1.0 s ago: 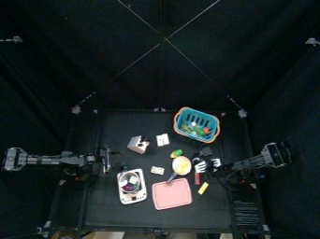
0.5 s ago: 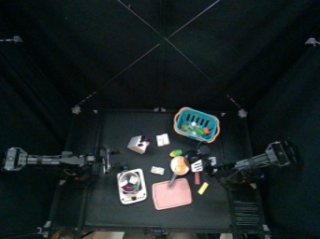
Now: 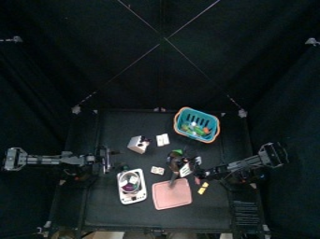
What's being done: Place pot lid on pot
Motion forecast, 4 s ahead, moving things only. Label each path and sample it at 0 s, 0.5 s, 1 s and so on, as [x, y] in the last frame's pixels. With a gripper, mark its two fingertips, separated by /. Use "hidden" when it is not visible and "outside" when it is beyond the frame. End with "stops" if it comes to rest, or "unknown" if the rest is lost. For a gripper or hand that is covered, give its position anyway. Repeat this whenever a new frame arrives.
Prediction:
glass pot lid: [175, 161] [160, 168] [140, 176] [130, 181] stops
robot's right gripper: [175, 164]/[181, 160] [160, 172]/[164, 166] [140, 183]/[143, 175] [128, 190]/[130, 181] [127, 183]/[129, 175] [126, 185]/[129, 177] stops

